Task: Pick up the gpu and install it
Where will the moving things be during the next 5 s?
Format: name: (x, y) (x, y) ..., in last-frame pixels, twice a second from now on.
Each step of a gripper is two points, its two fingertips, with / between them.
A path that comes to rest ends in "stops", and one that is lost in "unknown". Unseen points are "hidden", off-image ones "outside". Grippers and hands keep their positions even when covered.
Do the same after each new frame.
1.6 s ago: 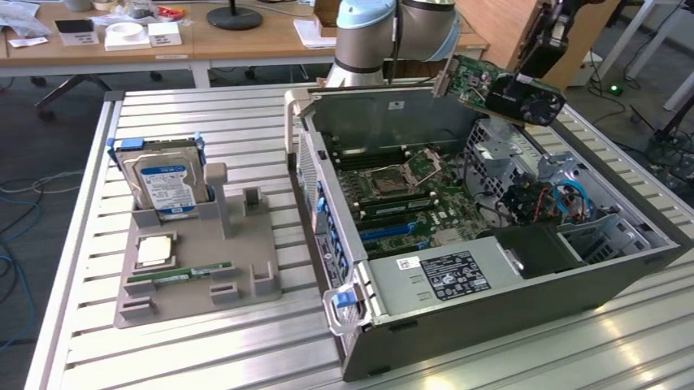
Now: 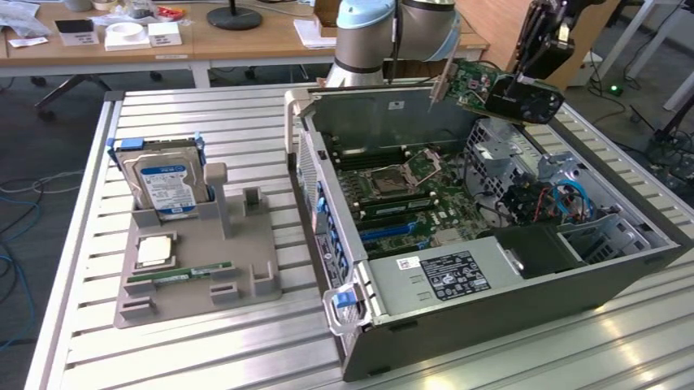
graphics card: (498, 90) (497, 91) (496, 91) (496, 92) (495, 93) (494, 95) (494, 96) (494, 98) (493, 100) stops

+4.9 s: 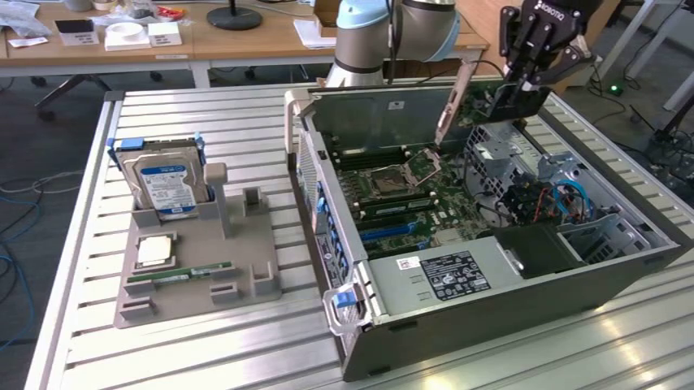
graphics card: (492, 103) (489, 108) (485, 113) (483, 116) (481, 118) (479, 122) (477, 126) (475, 129) (473, 132) (471, 135) (468, 138)
gripper: (506, 95)/(514, 102) (502, 98)/(510, 105) (496, 105)/(503, 112) (494, 109)/(501, 116) (494, 109)/(501, 116) (491, 114)/(498, 121) (488, 118)/(496, 125) (489, 120)/(496, 127) (488, 124)/(495, 131) (483, 129)/(490, 136) (480, 132)/(486, 139)

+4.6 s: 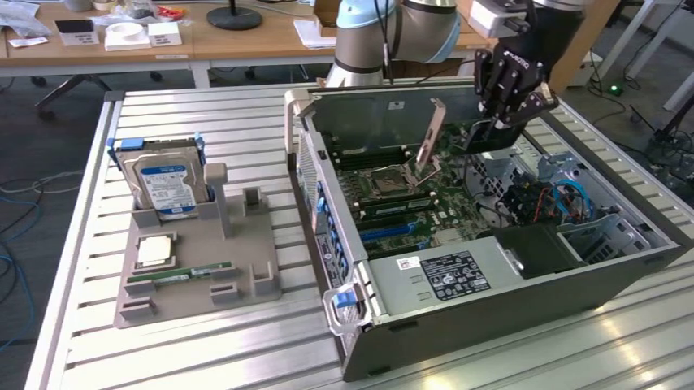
graphics card: (471, 135) (467, 138) (464, 141) (461, 144) (457, 147) (455, 149) (453, 152) stops
gripper: (482, 130)/(489, 137) (480, 132)/(486, 139) (476, 134)/(482, 141) (472, 136)/(478, 144) (468, 140)/(473, 148) (468, 141)/(473, 148) (467, 143)/(472, 150) (464, 147)/(470, 155) stops

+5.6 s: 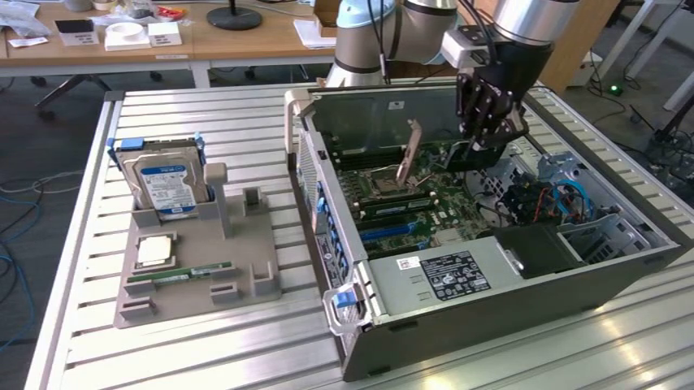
graphics card: (449, 157) (447, 160) (445, 164) (442, 167) (440, 170) (439, 171) (438, 171) (438, 171) (438, 172) stops
gripper: (463, 150)/(468, 158) (461, 153)/(466, 161) (457, 158)/(462, 165) (453, 161)/(459, 168) (451, 163)/(456, 170) (449, 165)/(454, 172) (449, 165)/(454, 172) (449, 165)/(454, 172) (449, 165)/(454, 173) (448, 167)/(453, 175) (446, 171)/(451, 178)

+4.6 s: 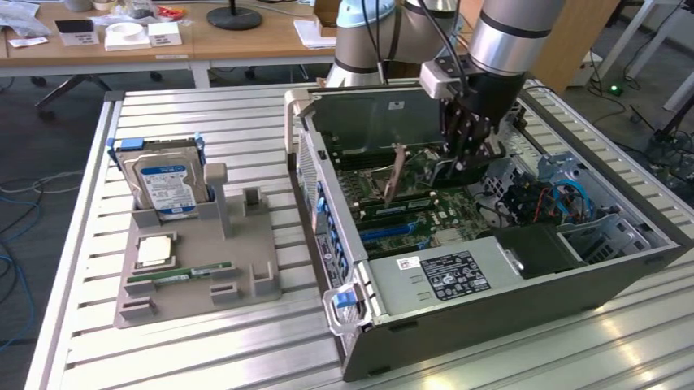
graphics card: (436, 175) (436, 177) (435, 179) (435, 181) (433, 184) (429, 188) (427, 190) (427, 190) (425, 190) (421, 191) (418, 194)
gripper: (448, 168)/(452, 176) (446, 171)/(451, 179) (446, 173)/(451, 180) (447, 175)/(452, 183) (446, 177)/(451, 185) (442, 180)/(447, 188) (441, 181)/(446, 189) (441, 181)/(445, 189) (438, 182)/(443, 190) (435, 182)/(439, 190) (430, 185)/(435, 193)

